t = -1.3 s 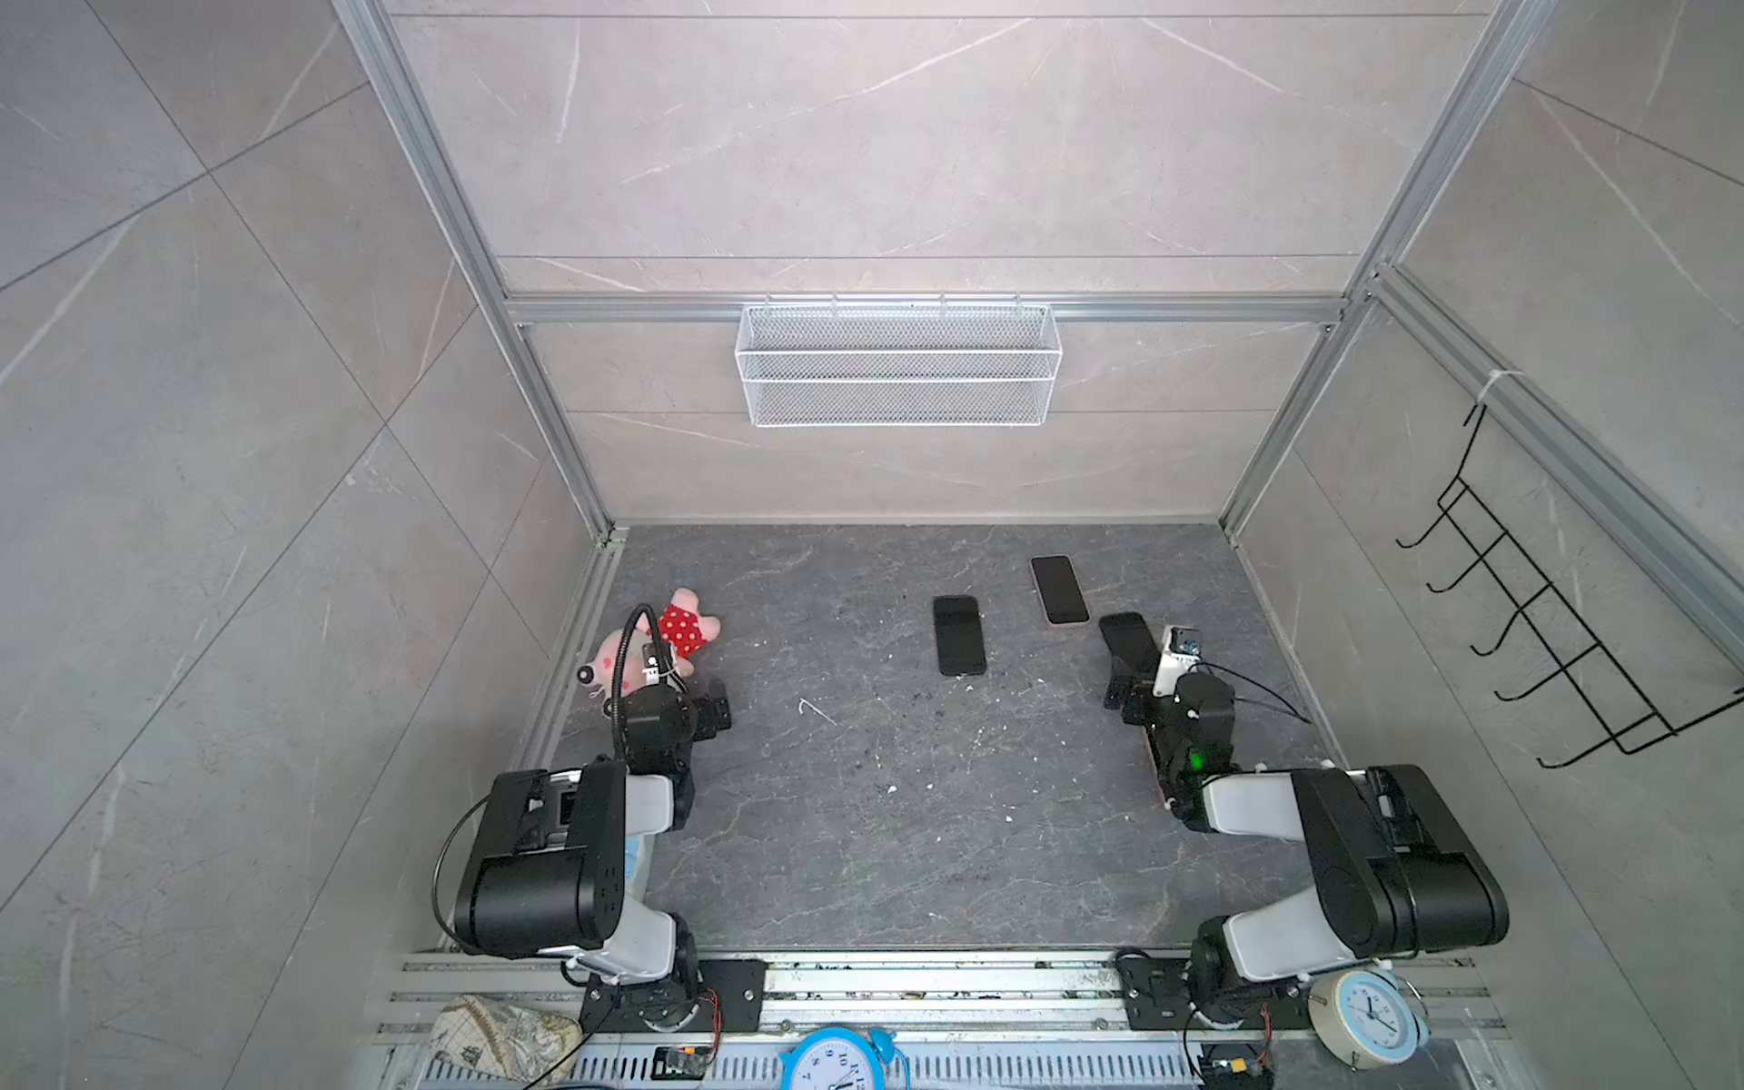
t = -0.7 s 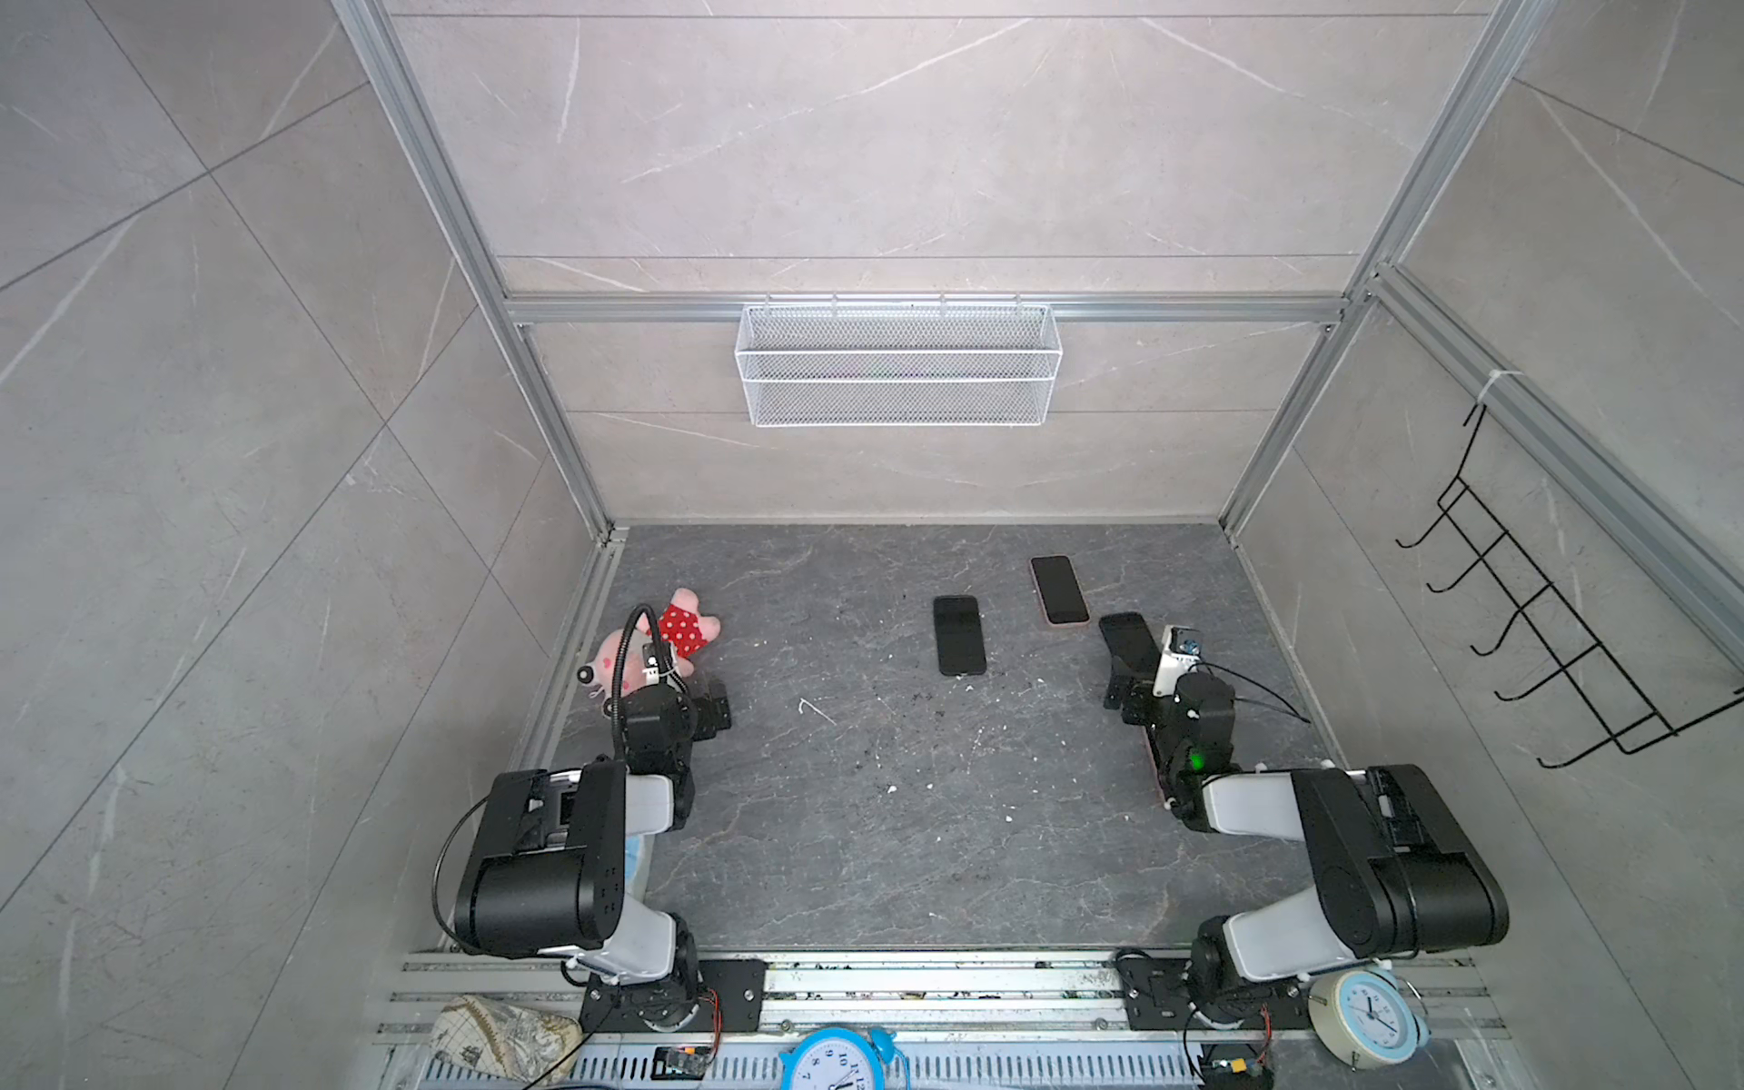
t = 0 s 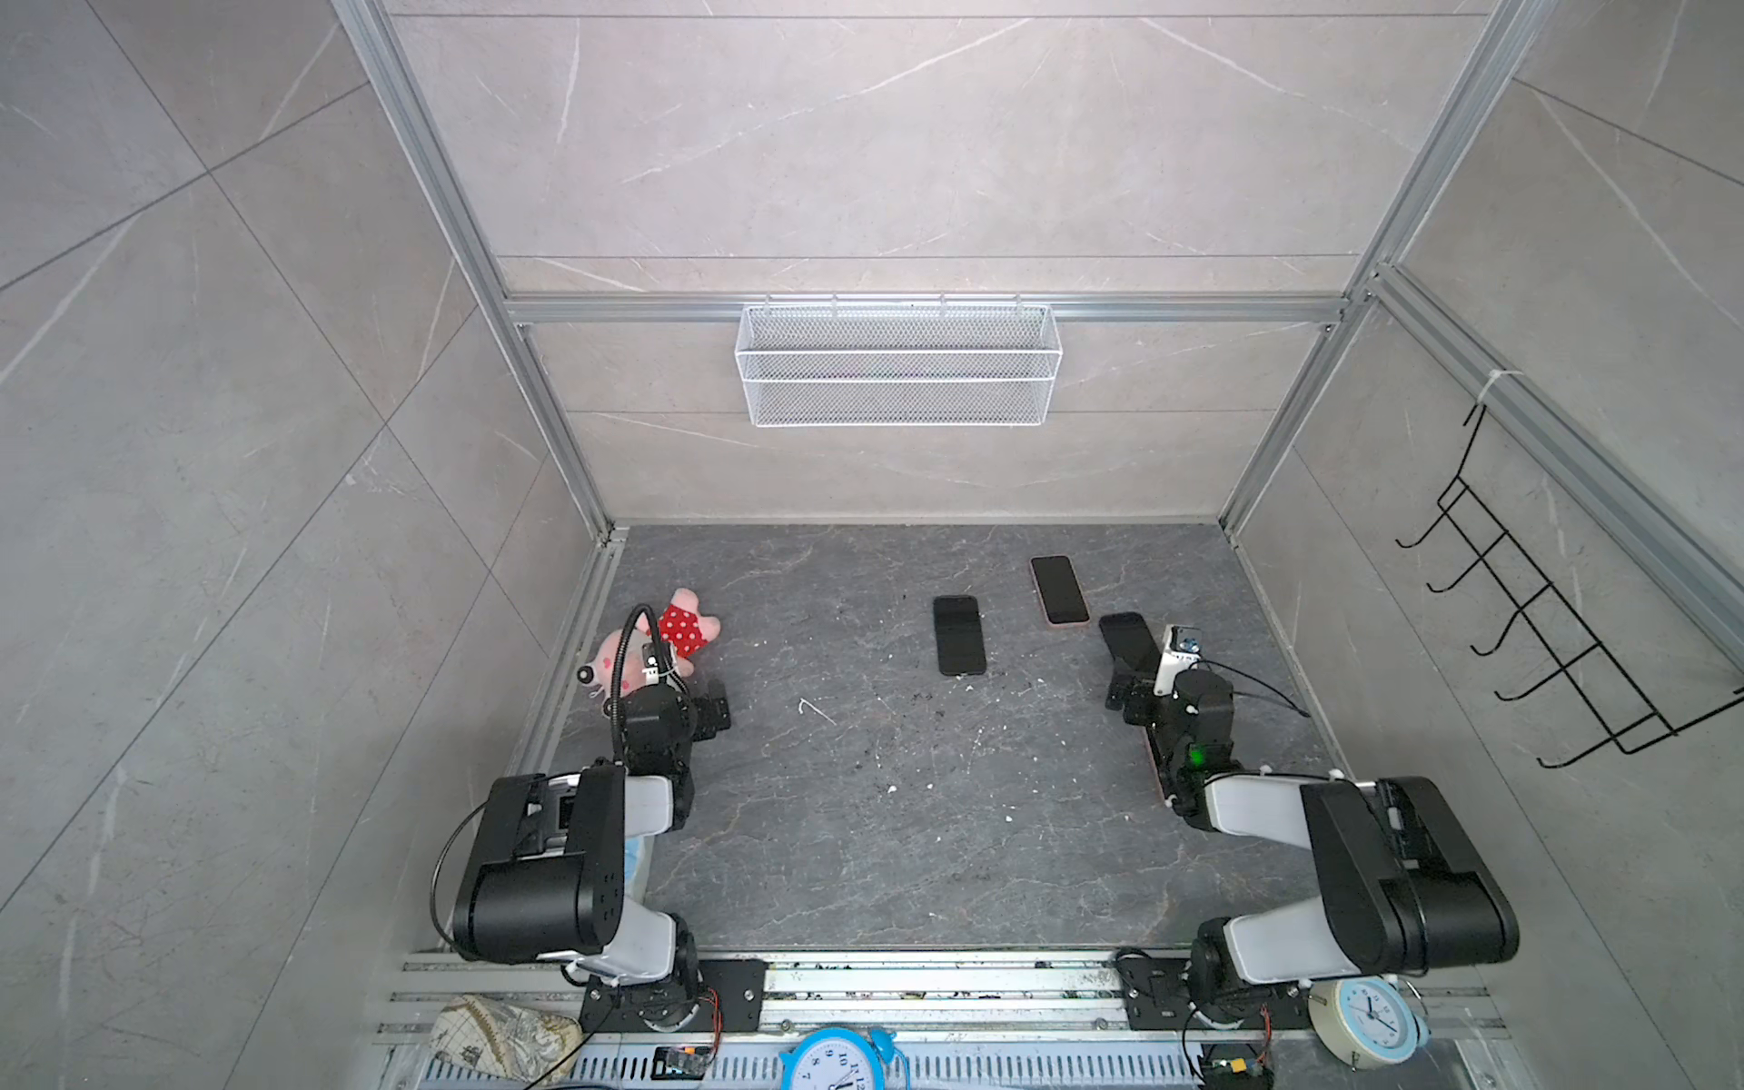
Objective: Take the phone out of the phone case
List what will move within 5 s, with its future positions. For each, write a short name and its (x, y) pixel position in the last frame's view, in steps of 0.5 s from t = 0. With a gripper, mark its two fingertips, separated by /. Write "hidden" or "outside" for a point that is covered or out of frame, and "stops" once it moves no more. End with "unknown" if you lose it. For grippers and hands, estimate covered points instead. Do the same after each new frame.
black smartphone: (959, 635) (959, 635) (959, 635) (959, 635) (959, 635) (959, 635) (959, 635) (959, 635) (966, 659) (943, 683) (931, 699)
black phone case: (959, 635) (959, 635) (959, 635) (959, 635) (959, 635) (959, 635) (959, 635) (959, 635) (966, 659) (943, 683) (931, 699)
robot's left gripper: (647, 693)/(713, 682) (642, 641)/(710, 614) (743, 704)/(812, 692) (760, 716)/(831, 710) (756, 723)/(828, 717) (754, 725)/(826, 719) (755, 727)/(827, 721) (775, 722)/(843, 712) (833, 709)/(886, 685) (871, 711)/(911, 682) (891, 703)/(918, 681)
robot's right gripper: (1118, 661)/(1184, 669) (1094, 620)/(1163, 631) (974, 651)/(1038, 653) (932, 653)/(994, 650) (924, 658)/(983, 649) (934, 654)/(989, 648) (934, 650)/(980, 645) (936, 649)/(979, 645) (946, 677)/(990, 672) (927, 706)/(966, 692) (922, 725)/(958, 706)

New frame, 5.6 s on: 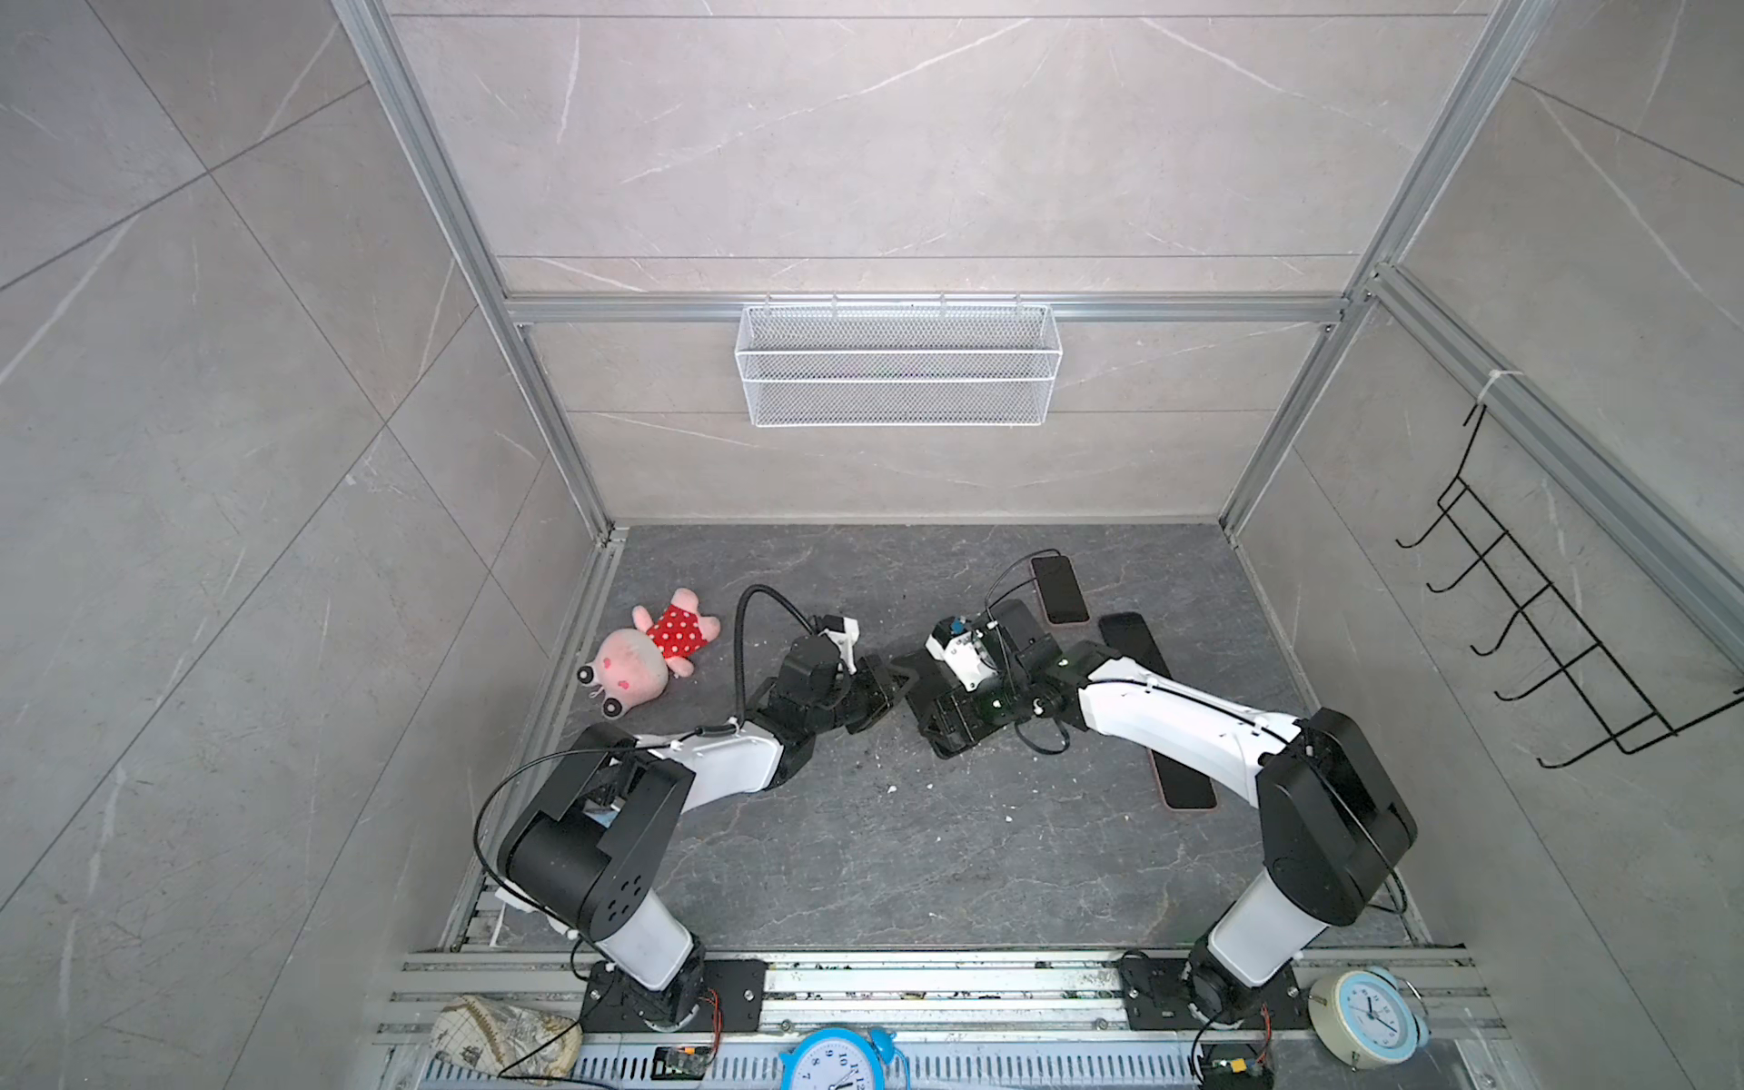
black smartphone: (929, 703) (903, 672) (902, 635) stops
black phone case: (929, 703) (903, 672) (902, 635) stops
robot's left gripper: (911, 679)/(915, 676) (886, 658)/(889, 655) (866, 623)/(866, 619) (881, 623)/(880, 620) (881, 622)/(880, 618) (879, 626)/(878, 622) (887, 627)/(887, 622) (872, 627)/(872, 622) stops
robot's right gripper: (922, 729)/(958, 710) (948, 701)/(989, 693) (964, 678)/(980, 692) (949, 668)/(953, 676) (945, 671)/(948, 675) (942, 678)/(943, 679) (949, 682)/(950, 681) (966, 718)/(995, 692) (931, 674)/(941, 679) stops

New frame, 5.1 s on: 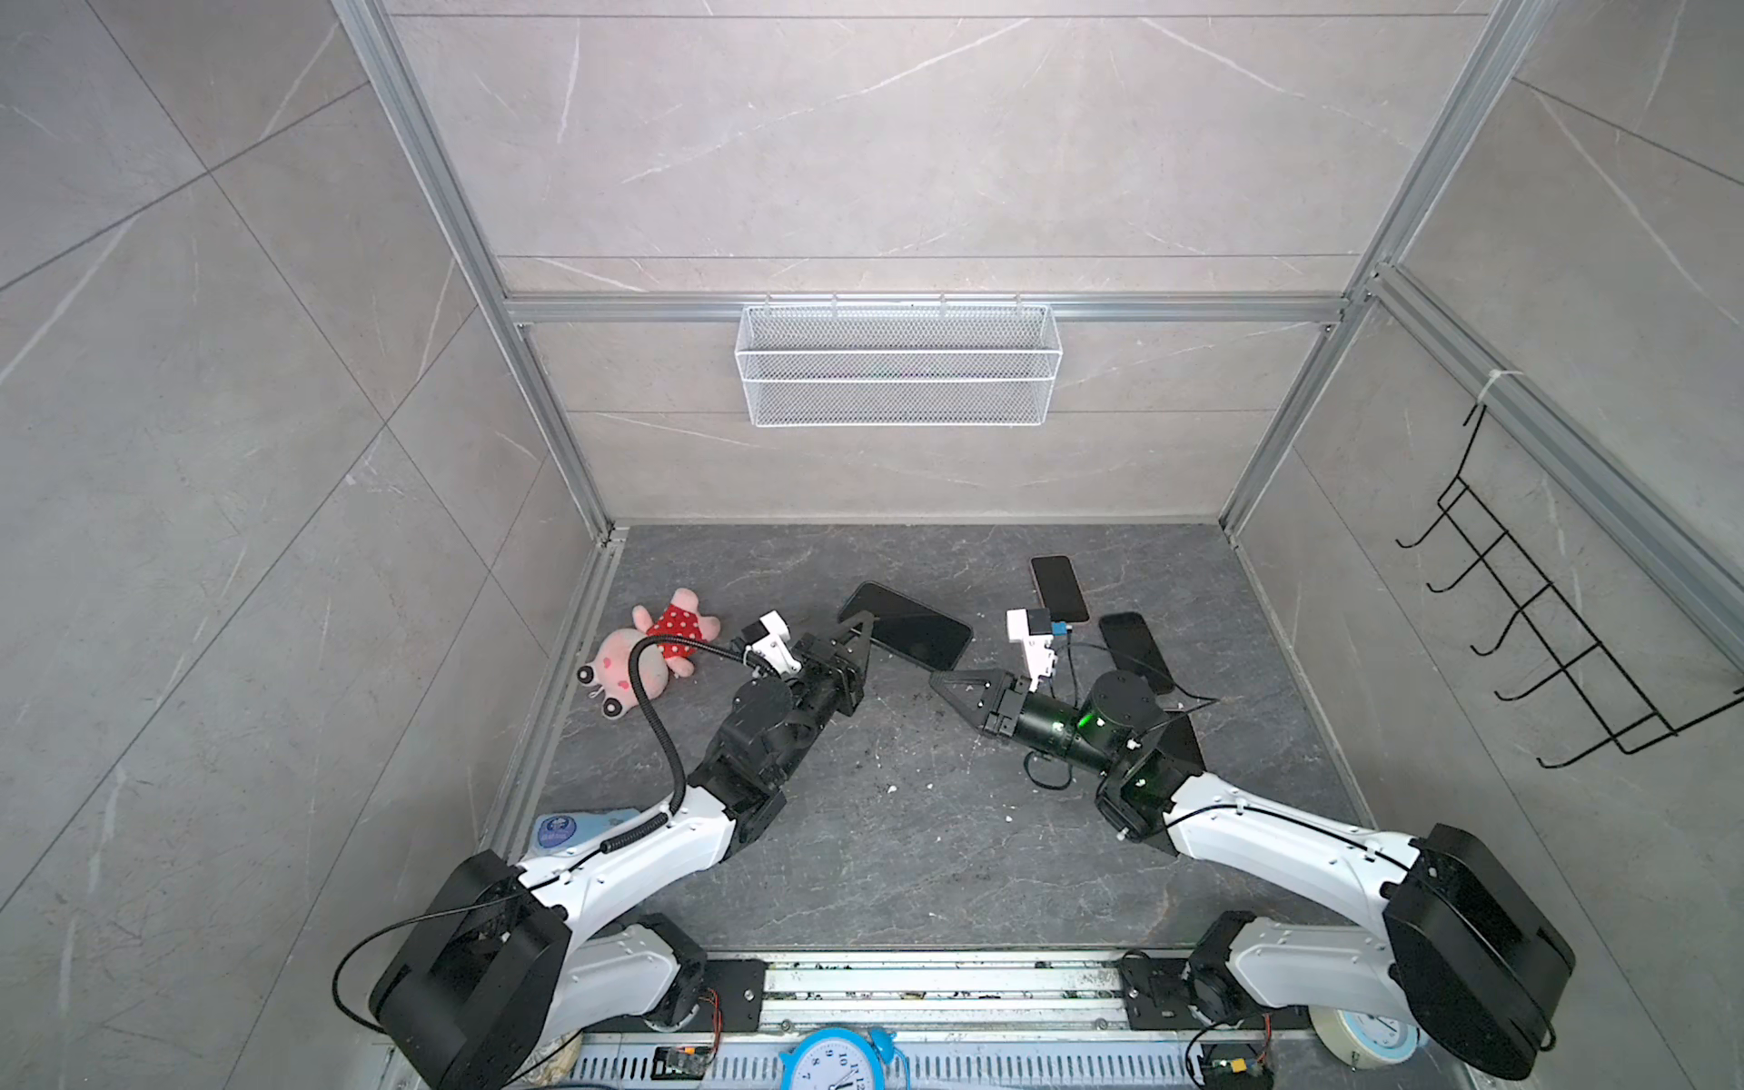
robot's right gripper: (930, 679)/(931, 681) (928, 688)/(932, 691) (928, 681)/(930, 684) (929, 678)/(930, 680) (932, 686)/(933, 686) (938, 689)/(946, 690) (938, 678)/(938, 682) (936, 675)/(935, 679) (936, 676)/(935, 677) (959, 685)/(962, 683) (981, 678)/(982, 677)

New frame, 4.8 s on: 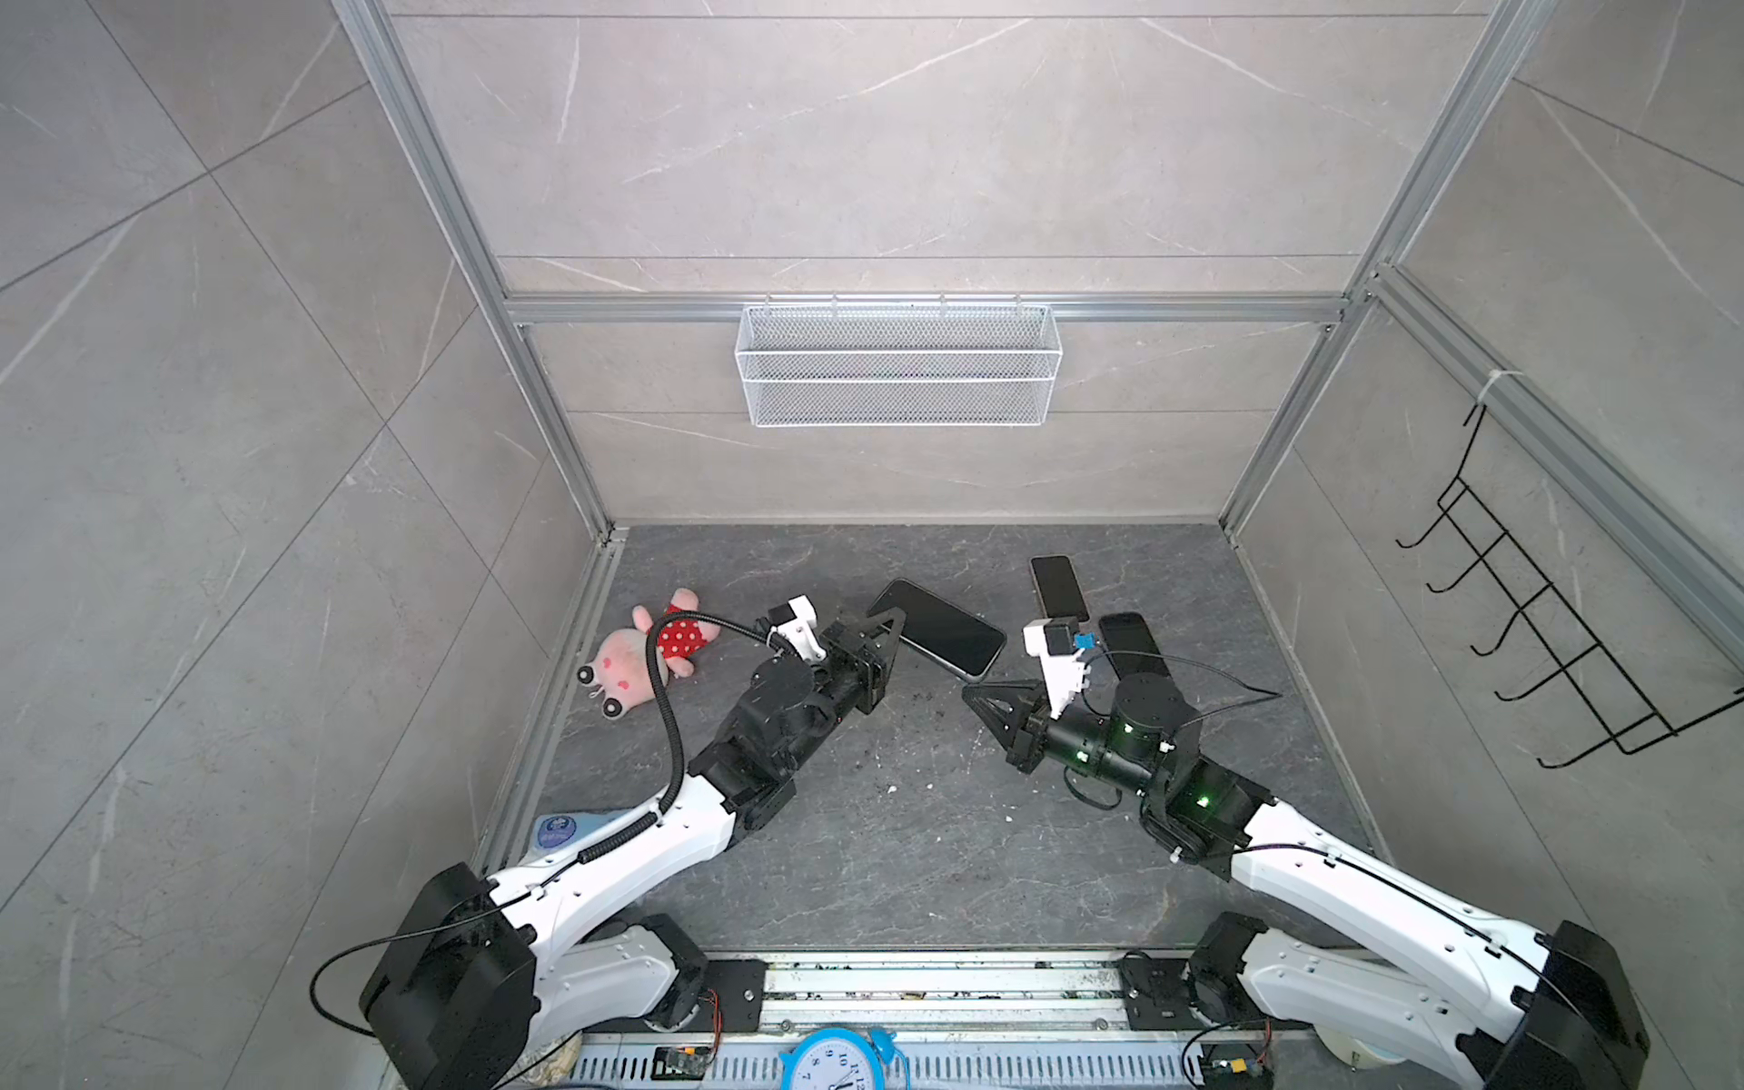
black smartphone: (935, 629) (879, 612) (890, 649) (899, 679) (902, 679) (905, 681) (906, 680) (915, 668) (923, 654) (919, 639) (905, 632)
black phone case: (935, 629) (879, 612) (890, 649) (899, 679) (902, 679) (905, 681) (906, 680) (915, 668) (923, 654) (919, 639) (905, 632)
robot's left gripper: (903, 619)/(903, 614) (849, 600)/(849, 595) (885, 611)/(887, 612) (891, 640)/(892, 643) (894, 644)/(895, 649) (897, 645)/(897, 650) (898, 642)/(899, 646) (919, 626)/(920, 628) (934, 607)/(935, 605) (918, 600)/(920, 598) (892, 592)/(893, 589)
robot's right gripper: (965, 690)/(968, 687) (986, 715)/(1010, 695) (970, 754)/(987, 718) (948, 764)/(954, 729) (935, 759)/(938, 730) (925, 749)/(926, 735) (924, 751)/(924, 742) (927, 748)/(927, 739) (921, 734)/(922, 727) (943, 743)/(952, 713) (948, 694)/(960, 686)

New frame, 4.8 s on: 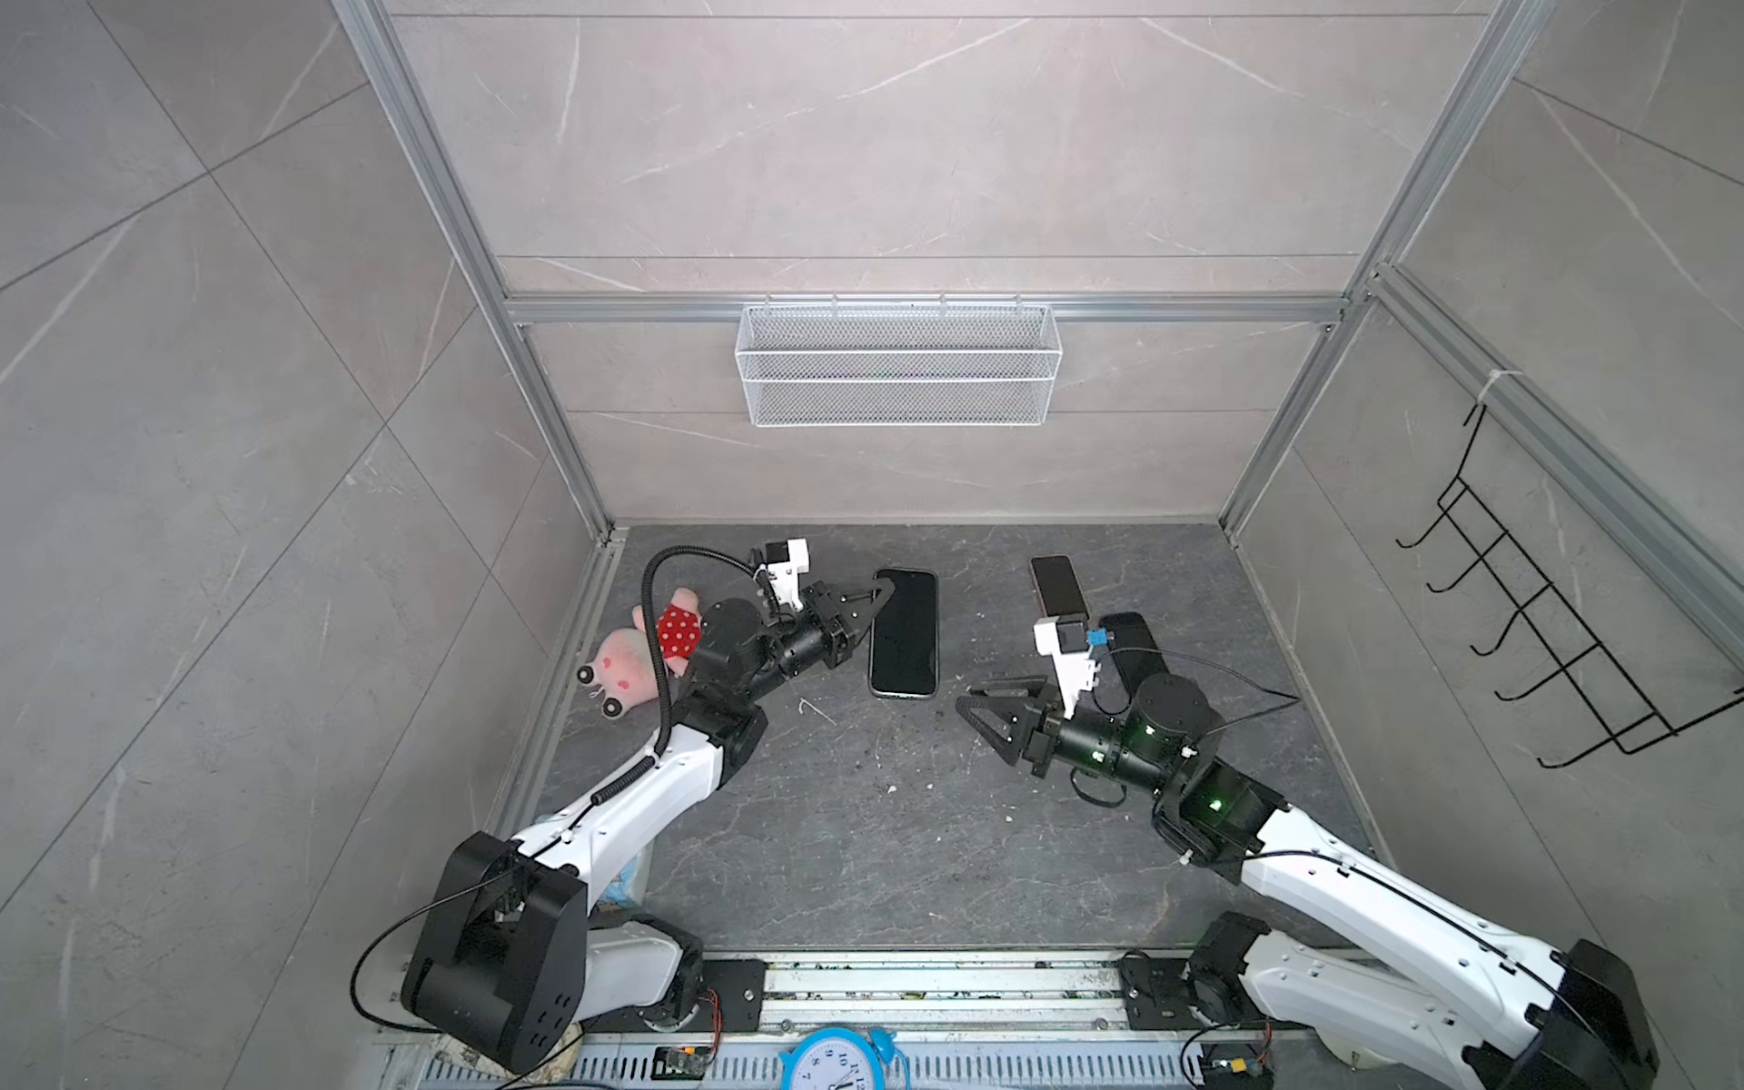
black smartphone: (905, 632) (905, 630) (905, 628) (905, 625) (905, 621) (910, 632) (914, 639) (921, 658) (931, 686) (936, 712) (937, 731)
black phone case: (905, 632) (905, 630) (905, 628) (905, 625) (905, 621) (910, 632) (914, 639) (921, 658) (931, 686) (936, 712) (937, 731)
robot's left gripper: (892, 590)/(893, 587) (888, 589)/(889, 585) (886, 585)/(887, 581) (886, 583)/(887, 579) (886, 581)/(886, 577) (890, 591)/(891, 588) (899, 600)/(899, 597) (895, 624)/(898, 607) (883, 672)/(914, 649) (909, 708)/(963, 740) (900, 721)/(943, 758)
robot's right gripper: (957, 703)/(970, 688) (940, 687)/(949, 684) (940, 688)/(947, 686) (937, 691)/(944, 689) (931, 690)/(937, 689) (927, 694)/(933, 693) (928, 686)/(932, 687) (934, 693)/(935, 694) (946, 719)/(948, 721) stops

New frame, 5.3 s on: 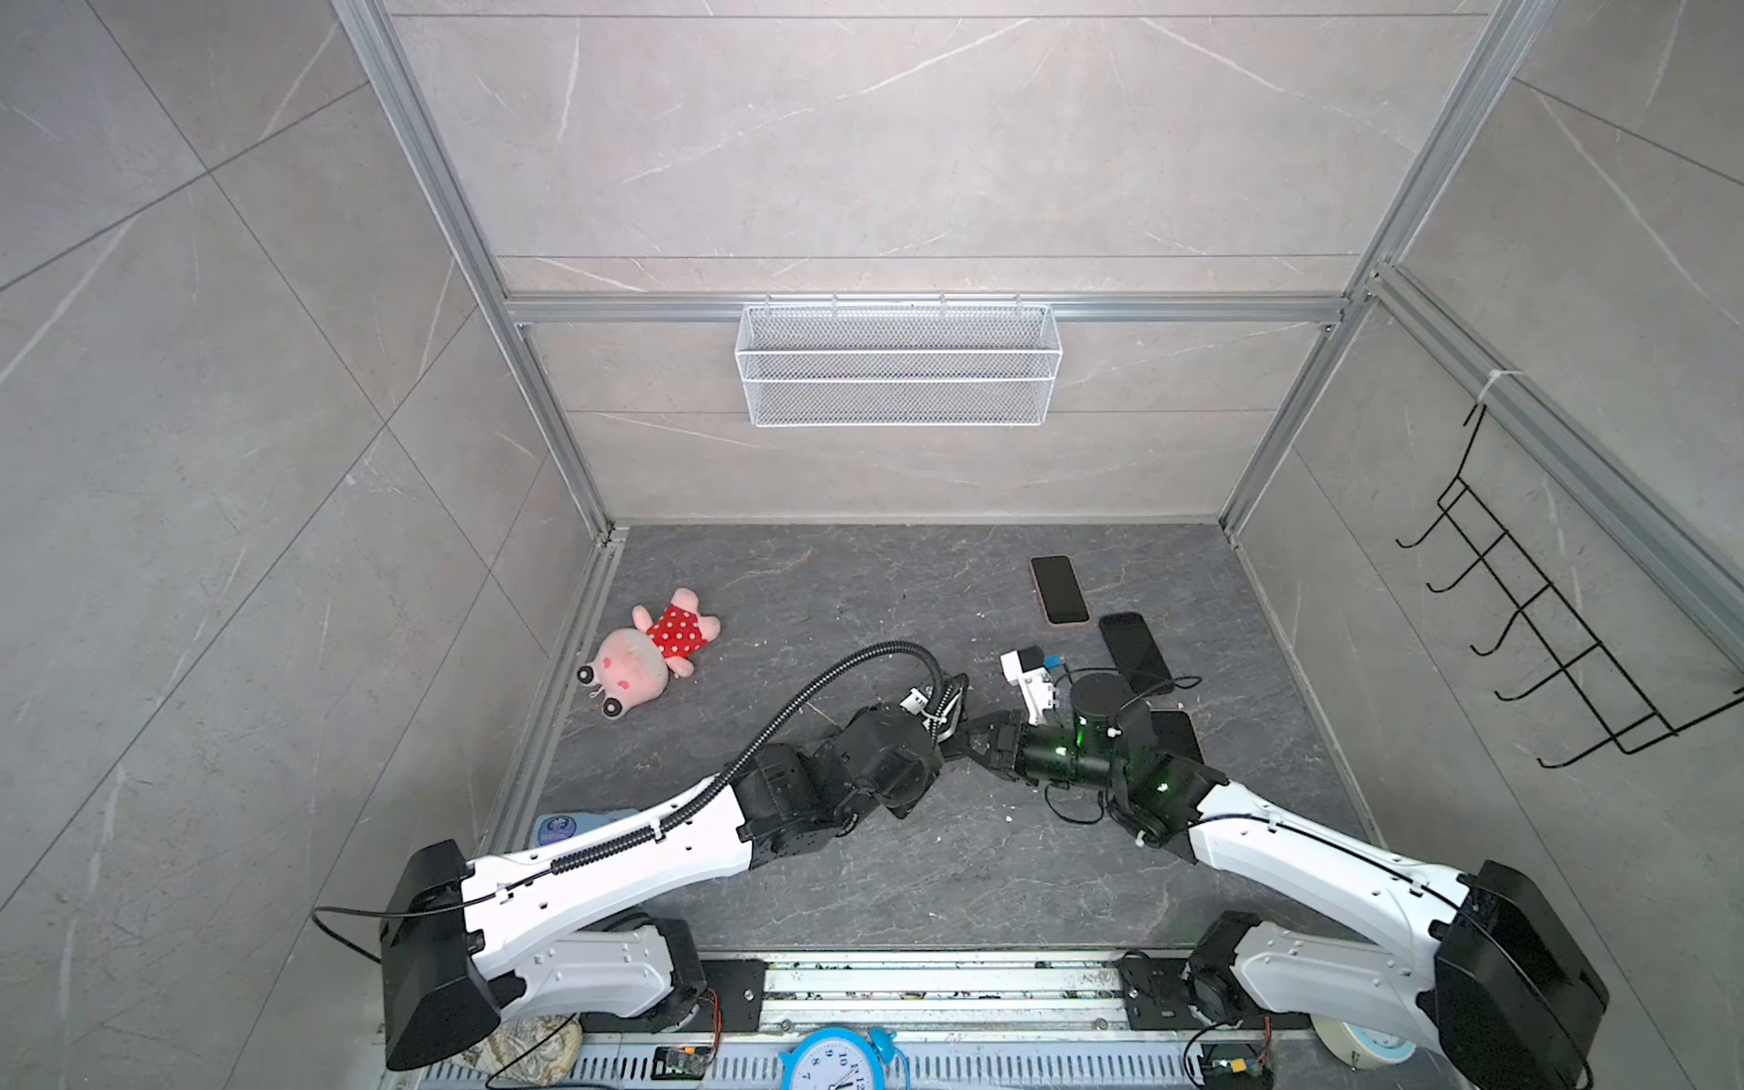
black smartphone: (937, 733) (937, 739) (937, 753) (936, 766) (915, 768) (894, 770) (885, 769) (879, 773) (791, 768) (762, 766) (717, 766)
black phone case: (937, 733) (938, 739) (941, 750) (943, 760) (948, 757) (954, 754) (956, 755) (952, 757) (935, 768) (891, 769) (812, 782)
robot's left gripper: (901, 720)/(932, 747) (925, 739)/(930, 743) (913, 738)/(918, 743) (890, 742)/(894, 747) (873, 766)/(877, 771) (883, 780)/(885, 785) (887, 791)/(890, 801) (870, 800)/(881, 835) (812, 730)/(885, 768) (790, 730)/(870, 745) (754, 726)/(836, 732)
robot's right gripper: (944, 735)/(947, 737) (943, 737)/(945, 739) (944, 745)/(947, 747) (951, 769)/(954, 771) (975, 778)/(978, 780) (971, 777)/(975, 779) (971, 783)/(975, 785) (967, 780)/(970, 782) (950, 796)/(954, 799) (902, 798)/(906, 800) (820, 815)/(824, 817)

